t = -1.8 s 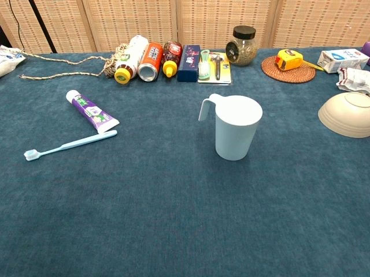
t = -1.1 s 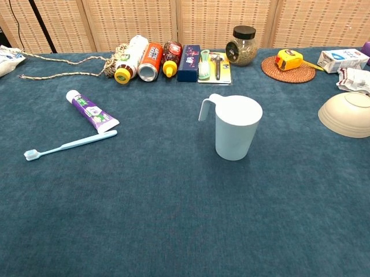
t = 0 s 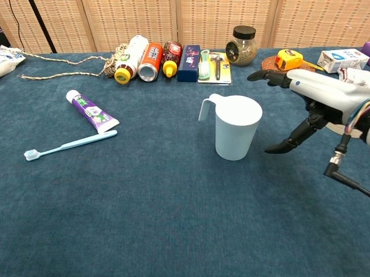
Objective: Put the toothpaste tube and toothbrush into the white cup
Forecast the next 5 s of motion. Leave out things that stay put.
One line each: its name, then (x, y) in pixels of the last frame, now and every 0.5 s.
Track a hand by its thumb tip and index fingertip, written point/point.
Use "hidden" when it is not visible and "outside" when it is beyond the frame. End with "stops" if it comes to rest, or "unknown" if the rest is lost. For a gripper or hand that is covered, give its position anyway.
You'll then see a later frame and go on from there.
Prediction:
white cup with handle: (235, 125) (236, 126) (235, 128) (227, 123) (202, 111) (166, 113) (165, 122) (177, 122) (183, 124) stops
right robot hand: (265, 151)/(248, 78) (254, 148)/(243, 90) (245, 145)/(240, 99) (236, 139)/(234, 95) (210, 126)/(211, 82) (174, 128)/(176, 85) (173, 136)/(174, 94) (183, 134)/(178, 93) (203, 137)/(194, 84) (281, 121)/(258, 61) outside

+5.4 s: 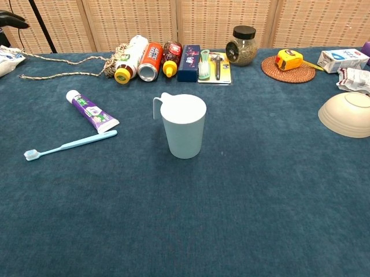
purple toothpaste tube: (92, 112) (92, 112) (93, 111) (92, 111) (87, 105) (90, 79) (103, 33) (137, 19) (174, 50) (182, 75) (186, 93)
left robot hand: (0, 78)/(28, 26) (43, 107)/(88, 60) (79, 118)/(110, 93) (92, 123)/(111, 111) (90, 115)/(104, 103) (95, 85)/(105, 69) (103, 33)/(110, 21) (132, 10)/(139, 5) (173, 35)/(176, 19) (182, 65)/(185, 44) (186, 86)/(190, 63)

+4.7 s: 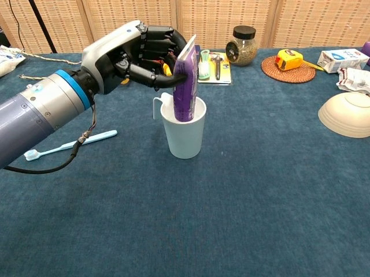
purple toothpaste tube: (185, 87) (186, 97) (190, 102) (192, 106) (192, 106) (190, 107) stops
left robot hand: (186, 77)/(188, 57) (187, 91)/(191, 68) (183, 95)/(191, 63) (168, 88)/(182, 42) (151, 78)/(165, 28) (94, 66)/(117, 43) (42, 109)/(65, 84) (57, 131)/(75, 97) (69, 151)/(82, 105) (73, 154)/(82, 101) (69, 144)/(77, 92)

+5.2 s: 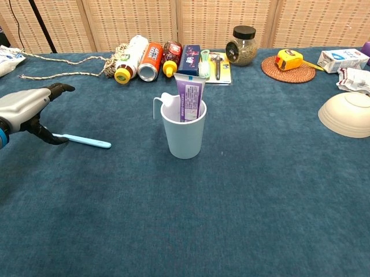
light blue toothbrush: (73, 138) (75, 138) (75, 138) (75, 138) (75, 138) (74, 134) (72, 126) (78, 109) (91, 84) (97, 40) (135, 51)
left robot hand: (68, 140)/(74, 89) (73, 146)/(87, 103) (83, 151)/(99, 122) (92, 152)/(103, 136) (94, 152)/(101, 143) (93, 146)/(99, 137) (90, 133)/(95, 123) (84, 109)/(90, 99) (84, 76)/(90, 66) (75, 20)/(83, 5) (119, 30)/(127, 16)

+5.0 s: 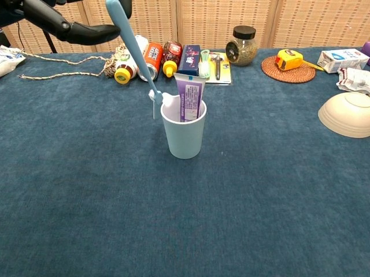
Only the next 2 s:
light blue toothbrush: (135, 51) (161, 59) (168, 74) (193, 107) (198, 113)
left robot hand: (119, 30)/(127, 16) (150, 40)/(157, 27) (161, 57)/(168, 45) (162, 56)/(177, 13) (57, 51)/(66, 1)

